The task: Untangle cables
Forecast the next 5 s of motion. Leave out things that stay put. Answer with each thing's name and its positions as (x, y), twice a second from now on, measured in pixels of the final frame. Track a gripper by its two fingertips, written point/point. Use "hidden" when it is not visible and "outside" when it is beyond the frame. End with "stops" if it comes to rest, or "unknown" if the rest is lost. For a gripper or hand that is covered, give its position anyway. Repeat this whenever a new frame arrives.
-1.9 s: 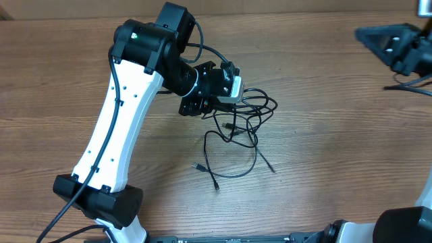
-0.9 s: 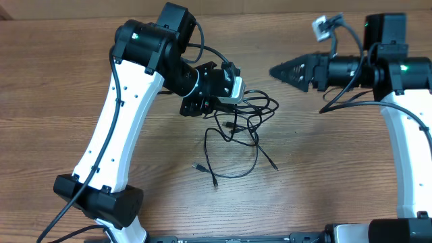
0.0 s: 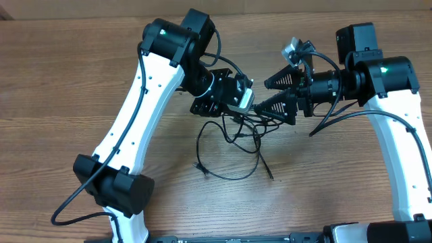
black cable: (248, 131) (253, 132) (259, 133) (262, 133) (260, 131) (258, 128) (268, 117) (282, 115) (287, 118) (289, 118) (290, 120)
long black cable: (242, 139) (245, 140) (249, 142) (252, 142) (250, 141) (248, 139) (254, 132) (262, 131) (266, 132) stops
black USB cable: (235, 131) (240, 131) (245, 132) (250, 134) (250, 133) (249, 129) (259, 116) (272, 111) (277, 112) stops
robot's left gripper: (239, 115)/(239, 115) (247, 113)/(247, 113) (256, 118)/(256, 118) (256, 119)/(256, 119) (246, 121)/(246, 121) (245, 122)/(245, 122) (253, 105)/(253, 105) (271, 93)/(271, 93) (281, 92)/(281, 92) (283, 90)/(283, 91) (284, 89)/(284, 89)
robot's right gripper: (258, 109)/(265, 85) (259, 109)/(265, 92) (263, 102)/(263, 102) (265, 99)/(265, 99) (287, 78)/(287, 78) (351, 72)/(352, 73) (308, 81)/(323, 68) (290, 90)/(302, 72) (293, 90)/(302, 80) (294, 92)/(301, 84) (298, 90)/(298, 90)

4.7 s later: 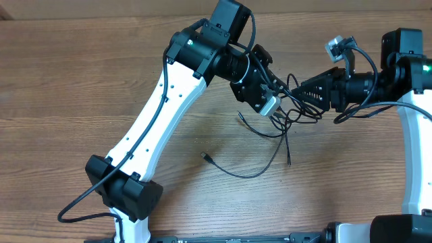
black cable: (290, 118) (290, 122) (290, 125) (289, 131) (283, 144) (278, 148) (280, 146) (284, 142) (288, 141) (290, 141) (289, 145)
long black cable: (269, 131) (270, 132) (271, 134) (271, 136) (270, 142) (267, 147) (267, 147) (269, 145) (269, 145) (269, 145) (268, 149)
black USB cable: (279, 111) (279, 115) (279, 119) (278, 124) (278, 134) (275, 138) (276, 137) (279, 135) (281, 134) (283, 135) (282, 140)
robot's left gripper: (284, 89)/(284, 89) (284, 89)/(284, 89) (277, 105)/(277, 105) (273, 126)/(273, 126) (266, 138)/(266, 139) (264, 137)/(264, 137) (267, 121)/(267, 122) (272, 113)/(272, 113) (277, 106)/(277, 107) (286, 106)/(286, 106) (282, 118)/(282, 118)
robot's right gripper: (295, 93)/(301, 87) (298, 90)/(298, 90) (310, 71)/(310, 71) (319, 62)/(319, 62) (335, 39)/(335, 39) (364, 36)/(363, 36) (326, 58)/(328, 68) (291, 82)/(308, 95) (290, 95)/(312, 111) (276, 102)/(300, 113) (280, 101)/(309, 102)

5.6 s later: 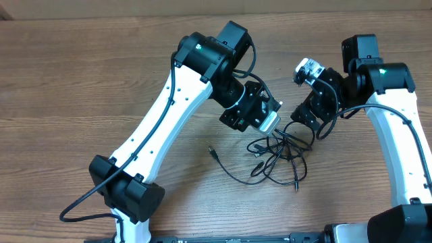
black cable: (286, 157) (279, 151) (277, 150) (270, 143) (257, 130) (240, 113) (248, 117) (255, 113) (270, 113) (270, 119) (270, 119)
long black cable: (267, 158) (263, 149) (261, 147) (254, 137) (244, 125) (234, 111) (238, 116) (242, 111) (237, 94) (211, 92) (210, 88)
black USB cable: (278, 150) (272, 139) (270, 136) (263, 129) (250, 114) (235, 98) (240, 105) (242, 101) (244, 79) (215, 57) (207, 53)
robot's left gripper: (272, 130)/(272, 130) (271, 110)/(271, 111) (275, 107)/(275, 108) (262, 85)/(262, 85) (225, 58)/(224, 58) (230, 55)/(230, 56) (249, 62)/(249, 62) (245, 68)/(245, 68) (202, 41)/(202, 42) (191, 40)/(191, 40) (183, 26)/(183, 26)
robot's right gripper: (293, 117)/(312, 91) (287, 128)/(296, 96) (284, 128)/(291, 99) (278, 121)/(286, 91) (270, 93)/(289, 76) (269, 95)/(289, 80) (259, 102)/(276, 86) (261, 107)/(281, 94) (297, 97)/(324, 92) (313, 93)/(340, 93) (311, 93)/(337, 94)

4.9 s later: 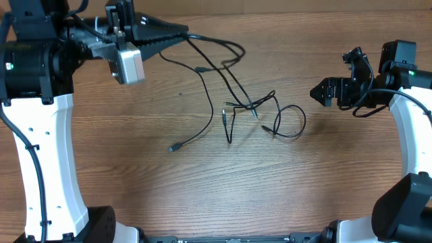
black cable: (270, 119) (270, 119) (270, 119) (270, 119) (271, 119) (271, 119) (271, 120) (269, 118) (264, 96) (269, 50) (263, 54)
long black cable: (211, 89) (206, 84) (200, 88) (196, 91) (196, 93) (196, 93) (196, 93) (195, 93) (191, 90) (182, 92) (185, 105)
black USB cable: (213, 54) (186, 47) (168, 72) (155, 92) (158, 99) stops
robot's left gripper: (186, 32)/(186, 32) (167, 12)/(167, 12) (146, 22)/(152, 30) (140, 27)/(167, 50) (141, 36)/(167, 57) (139, 36)/(165, 58) stops
robot's right gripper: (312, 93)/(339, 93) (309, 94)/(334, 94) (308, 93)/(333, 94) (307, 93)/(332, 94) (288, 99)/(311, 96) (279, 118)/(301, 114) (268, 114)/(288, 108) (276, 101)/(277, 101) (271, 70)/(271, 70) (282, 25)/(282, 25) (278, 24)/(278, 24)

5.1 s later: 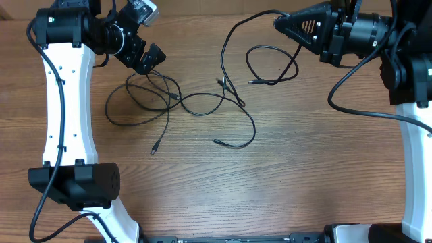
black cable: (262, 55) (283, 54) (321, 40) (332, 30) (360, 32) (400, 39) (395, 48) (393, 53) stops
robot's right gripper: (278, 24)/(278, 24) (301, 18)/(301, 18) (346, 9)/(346, 9) outside (385, 4)/(385, 4) outside (421, 10)/outside (381, 32)/(406, 48) (353, 76)/(381, 89) (353, 89)/(382, 100) (365, 87)/(393, 101)

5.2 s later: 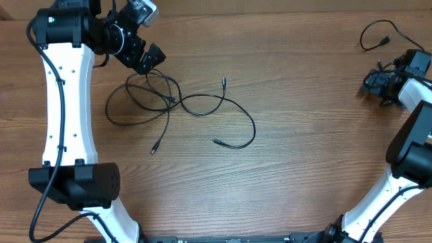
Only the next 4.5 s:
black cable: (393, 53) (389, 45) (382, 42) stops
robot's right gripper: (368, 82)/(396, 95) (369, 58)/(395, 69) (358, 52)/(381, 63) (321, 56)/(344, 57) (229, 80)/(248, 60) (197, 106)/(212, 83) (181, 115)/(192, 90) (175, 124)/(184, 99) (180, 115)/(188, 98) (187, 108)/(187, 108)

